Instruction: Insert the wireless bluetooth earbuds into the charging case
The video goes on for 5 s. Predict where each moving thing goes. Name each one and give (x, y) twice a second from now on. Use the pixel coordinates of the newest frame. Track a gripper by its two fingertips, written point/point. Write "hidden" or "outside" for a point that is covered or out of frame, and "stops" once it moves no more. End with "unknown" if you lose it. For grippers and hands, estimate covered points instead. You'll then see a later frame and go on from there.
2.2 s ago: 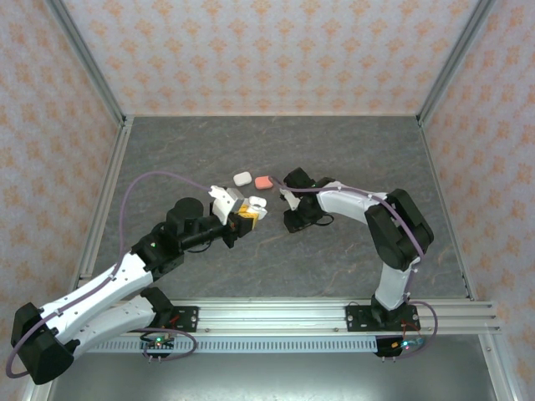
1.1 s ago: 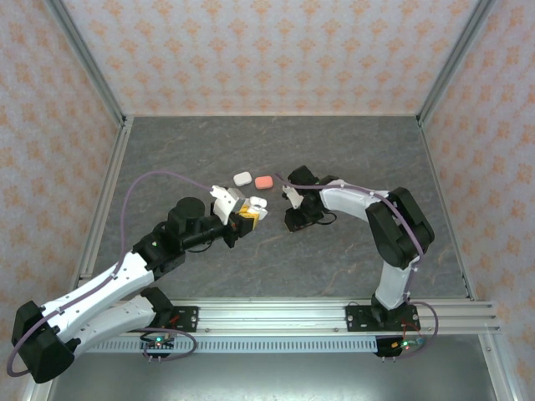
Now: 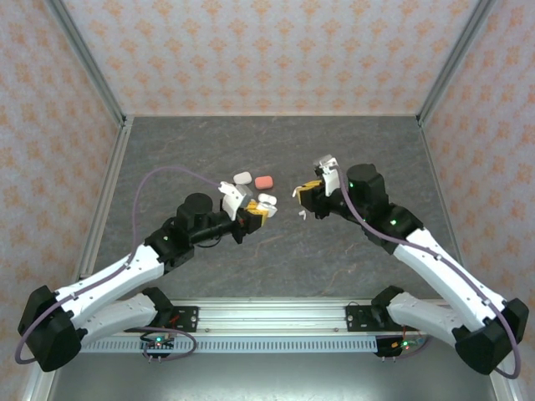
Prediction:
white charging case: (267, 206) (271, 206) (272, 206) (271, 206) (265, 206) (259, 207) (254, 207) stops
white earbud: (296, 192) (280, 194) (273, 198) (268, 203) (263, 205) (257, 207) (250, 208) (247, 209) (245, 211) (243, 211) (247, 209)
robot's left gripper: (263, 209)/(266, 212) (268, 209)/(271, 213) (269, 210)/(272, 214) (269, 210)/(272, 214) (265, 210)/(267, 215) (261, 208)/(263, 212) (250, 210)/(253, 215) (248, 212)/(251, 216) (246, 213)/(249, 217) (244, 213)/(247, 217) (248, 212)/(251, 216)
robot's right gripper: (299, 191)/(302, 188) (281, 195)/(284, 191) (273, 199)/(276, 195) (269, 205)/(272, 201) (262, 210)/(265, 202) (270, 196)/(279, 183) (297, 189)/(313, 185) (297, 210)/(311, 206) (297, 215)/(307, 212) (298, 215)/(303, 213) (302, 195)/(307, 193)

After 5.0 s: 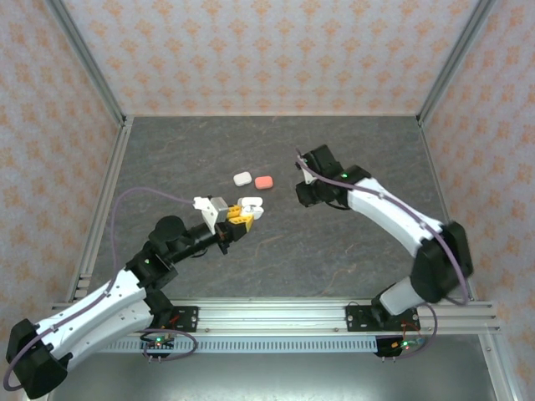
white charging case: (252, 208) (266, 205) (275, 204) (275, 203) (275, 203) (275, 202) (274, 201) (273, 198) (271, 197) (272, 196) (273, 200)
white earbud: (247, 209) (262, 206) (271, 205) (271, 204) (271, 203) (271, 203) (270, 202) (268, 199) (266, 198) (267, 198) hidden
robot's left gripper: (249, 212)/(252, 215) (263, 208)/(265, 212) (272, 208)/(274, 212) (273, 207)/(276, 211) (273, 206)/(275, 210) (274, 206)/(276, 210) (273, 204)/(276, 208) stops
robot's right gripper: (302, 194)/(308, 192) (300, 186)/(305, 182) (290, 190)/(294, 186) (284, 194)/(289, 190) (284, 198)/(288, 193) (281, 200)/(286, 196) (278, 199)/(284, 193) (278, 194)/(292, 182) (273, 199)/(291, 182) (267, 208)/(279, 190) (273, 209)/(287, 190)

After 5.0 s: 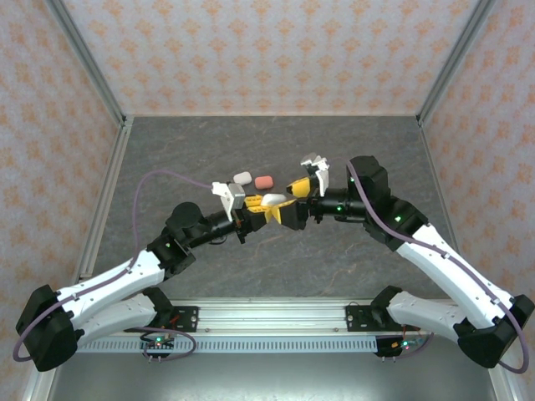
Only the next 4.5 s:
robot's left gripper: (270, 202)/(273, 206) (263, 198)/(267, 200) (274, 198)/(278, 199) (275, 202)/(279, 203) (270, 203)/(278, 204) (257, 188)/(273, 190) (200, 181)/(227, 182) (158, 187)/(190, 182) (162, 192)/(192, 189) (160, 192)/(189, 190)
robot's right gripper: (273, 209)/(287, 190) (294, 186)/(322, 175) (302, 190)/(332, 182) (301, 194)/(332, 186) (302, 196)/(333, 187) (314, 192)/(347, 185) (355, 186)/(388, 191) (362, 188)/(392, 195) (367, 181)/(395, 189) (364, 182)/(392, 189)

